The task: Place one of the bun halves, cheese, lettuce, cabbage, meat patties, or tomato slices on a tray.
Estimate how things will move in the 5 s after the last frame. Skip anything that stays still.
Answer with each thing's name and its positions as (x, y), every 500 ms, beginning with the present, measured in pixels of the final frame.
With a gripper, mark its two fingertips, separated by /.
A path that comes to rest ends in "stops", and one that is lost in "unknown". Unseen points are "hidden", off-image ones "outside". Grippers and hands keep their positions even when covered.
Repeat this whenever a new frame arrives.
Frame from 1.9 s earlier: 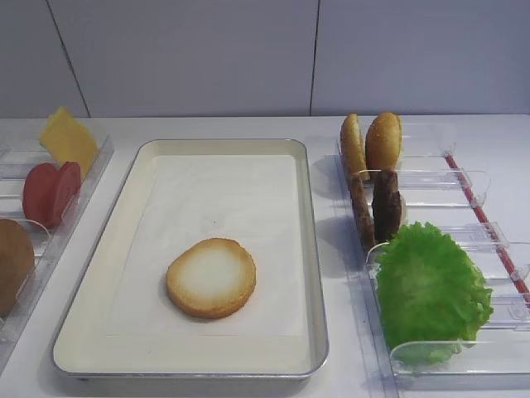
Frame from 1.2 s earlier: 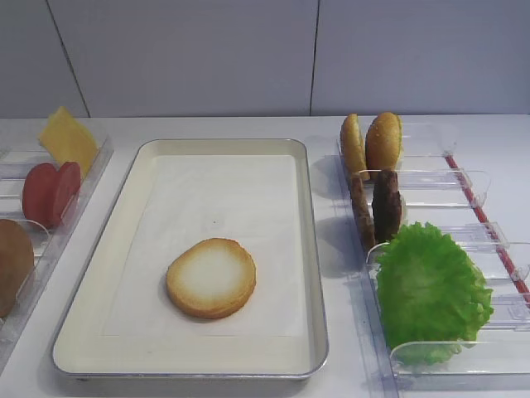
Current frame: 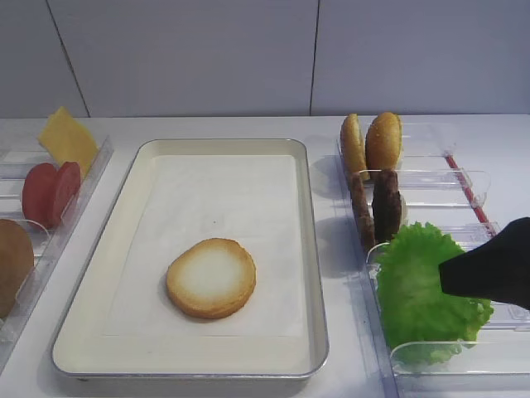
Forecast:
round green lettuce leaf: (431, 290) (429, 289) (419, 269) (410, 249) (401, 230) (265, 246) (179, 253) (176, 259) (197, 268) (203, 271) (204, 273)
robot's right gripper: (457, 281)/(493, 287) (437, 273)/(471, 280) (429, 271)/(455, 278) (444, 274)/(446, 275) (429, 205)/(430, 206) (279, 225)/(280, 225) (167, 215)/(168, 215) (184, 240)/(186, 240) (221, 244)/(223, 244) (230, 247)/(232, 247) (228, 249)/(238, 248)

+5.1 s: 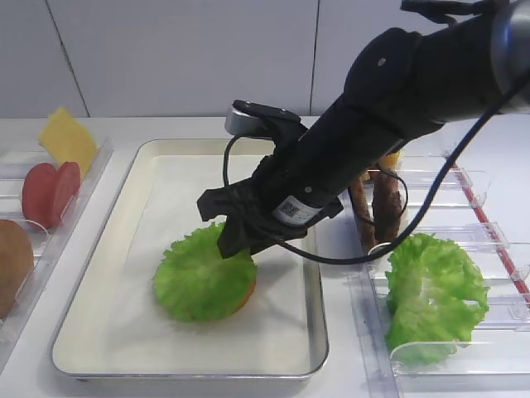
robot's right gripper: (224, 249)/(244, 248) (245, 215)/(286, 206) (305, 183)/(350, 168) (329, 145)/(379, 130) (482, 179)/(528, 160) outside outside stops

